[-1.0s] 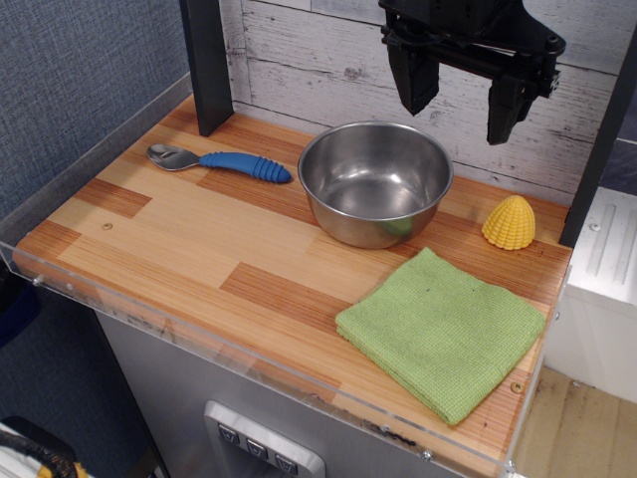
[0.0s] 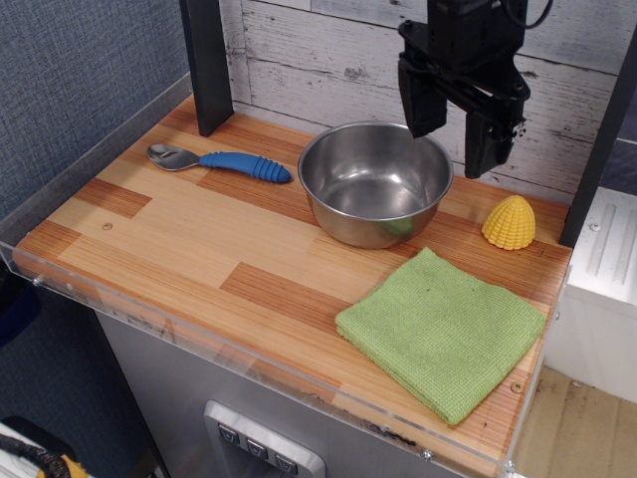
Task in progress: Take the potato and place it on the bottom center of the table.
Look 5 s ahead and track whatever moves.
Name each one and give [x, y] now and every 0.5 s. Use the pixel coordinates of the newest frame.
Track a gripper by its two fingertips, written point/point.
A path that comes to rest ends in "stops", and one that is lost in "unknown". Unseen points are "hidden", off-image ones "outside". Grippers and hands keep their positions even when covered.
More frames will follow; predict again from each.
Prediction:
yellow toy corn: [509, 223] [509, 223] [509, 223] [509, 223] [509, 223] [508, 223] [508, 221] [509, 199] [500, 137] [376, 147] [276, 184]
black robot gripper: [420, 134]/[477, 175] [455, 158]/[501, 206] [505, 174]/[547, 222] [499, 186]/[539, 234] [486, 191]/[527, 238] [478, 213]/[508, 249] [478, 217]/[506, 249] [477, 195]/[510, 225] [465, 136]/[502, 166] [337, 155]/[381, 182] [235, 196]/[282, 218]

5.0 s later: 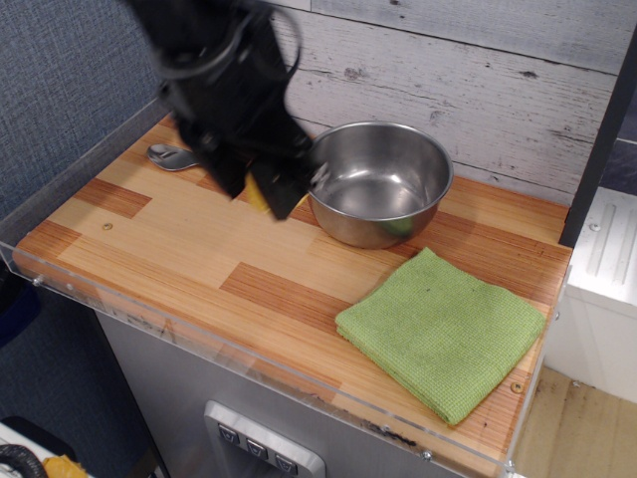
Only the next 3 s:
yellow toy corn: [276, 184] [239, 220] [237, 263] [234, 298] [232, 304] stops
black robot gripper: [235, 196]/[282, 218] [201, 235]/[244, 256] [200, 276]/[242, 295] [195, 312]/[240, 330] [179, 316]/[242, 339] [178, 248]/[245, 274] [170, 179]/[242, 208]

